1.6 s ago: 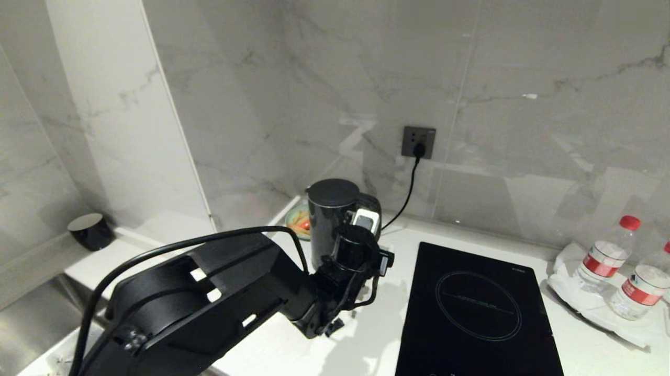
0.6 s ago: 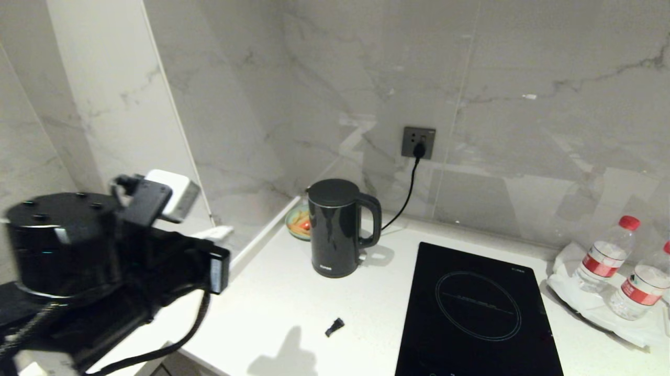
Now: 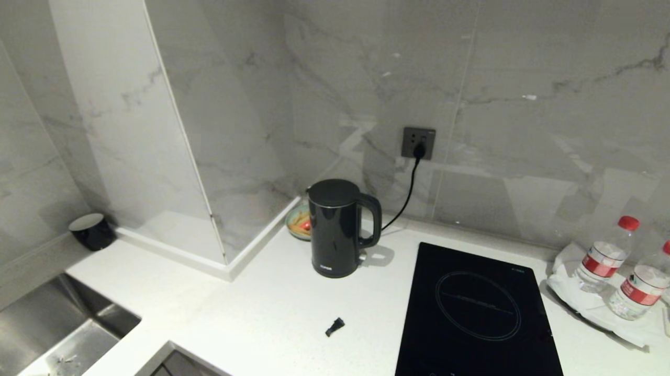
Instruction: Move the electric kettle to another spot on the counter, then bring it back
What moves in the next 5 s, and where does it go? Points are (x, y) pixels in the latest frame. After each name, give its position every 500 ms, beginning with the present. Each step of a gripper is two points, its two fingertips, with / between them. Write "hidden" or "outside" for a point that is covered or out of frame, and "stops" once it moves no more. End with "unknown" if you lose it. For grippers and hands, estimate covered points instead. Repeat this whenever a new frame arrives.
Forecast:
black electric kettle: (339, 228) (339, 228) (339, 228) (324, 230) (280, 237) (236, 244) (209, 249) (209, 249) (208, 250) (237, 246) (242, 243)

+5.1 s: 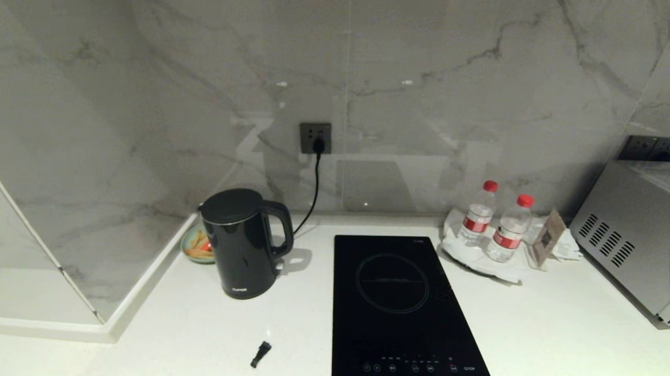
black electric kettle: (243, 242) (234, 242) (226, 242) (219, 241) stops
robot's left gripper: outside outside outside outside outside outside (88, 280)/(90, 281) (229, 262)/(231, 263) (321, 267)/(323, 267) (349, 264)/(351, 264) (322, 265)/(331, 267)

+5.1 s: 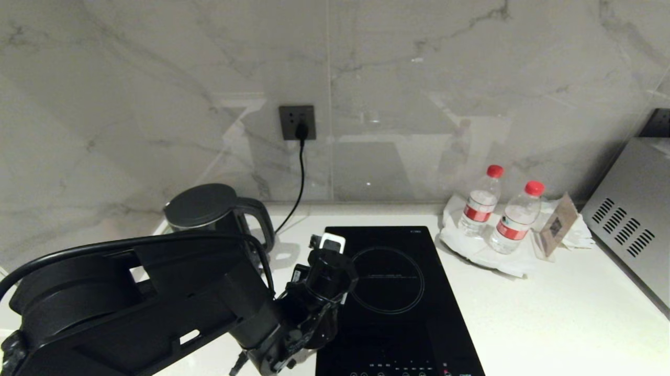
robot's left gripper: (316, 262)/(334, 266) (306, 261)/(339, 269) (286, 253)/(323, 258) (274, 254)/(313, 259) (267, 258)/(306, 262) (264, 262)/(303, 265) (277, 251)/(319, 254) (274, 258)/(317, 260) (258, 252)/(305, 252) (247, 245)/(296, 244) (267, 262)/(313, 265)

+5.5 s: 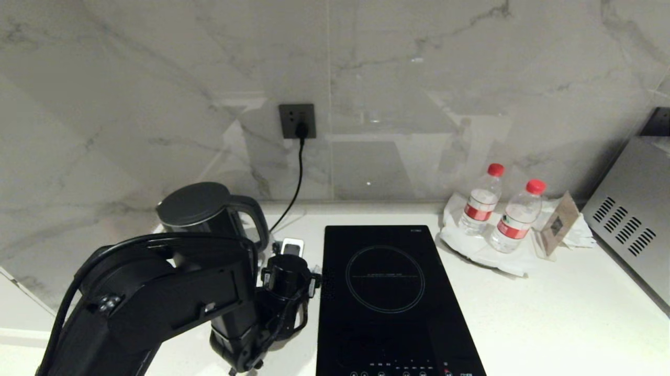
robot's left gripper: (274, 260)/(316, 264) (257, 254)/(298, 256) (257, 258)/(298, 259) (257, 260)/(298, 261) (263, 249)/(305, 251) (262, 269)/(306, 274) (266, 276)/(309, 282) (268, 273)/(309, 278) (267, 266)/(307, 271) (262, 261)/(302, 264) (262, 266)/(303, 270)

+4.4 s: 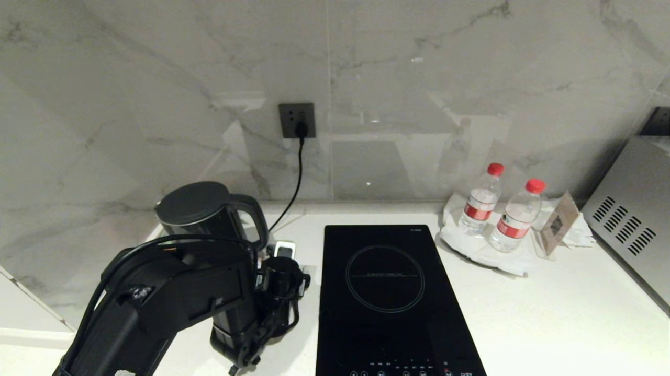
robot's left gripper: (263, 262)/(303, 265) (262, 264)/(303, 268) (267, 272)/(311, 278) (261, 257)/(311, 263) (260, 235)/(313, 239) (253, 223)/(301, 223) (248, 222)/(296, 222) (251, 209)/(297, 208) (242, 203)/(288, 201) (241, 201)/(280, 198) (256, 201)/(267, 201)

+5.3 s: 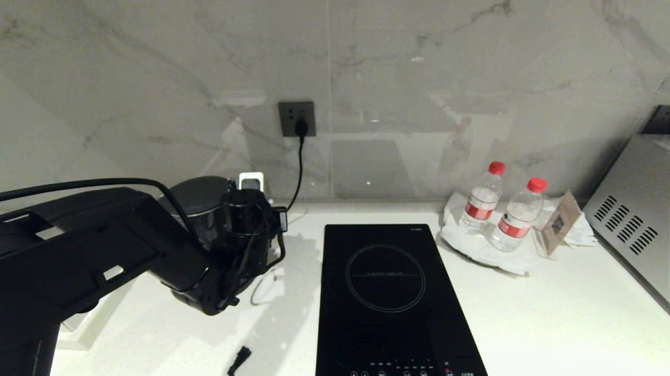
black electric kettle: (213, 234) (205, 221) (192, 220) (176, 240) (174, 250) (170, 259) (167, 266) (165, 271) (163, 277) (142, 303) (121, 330)
robot's left gripper: (258, 199)/(269, 198) (253, 182)/(265, 182) (250, 179)/(264, 179) (241, 195)/(256, 196) (240, 201)/(255, 202) (239, 205)/(254, 205) (233, 215)/(249, 215) (233, 216)/(248, 217) (233, 216)/(248, 217) (229, 223)/(245, 223) (199, 266)/(215, 266)

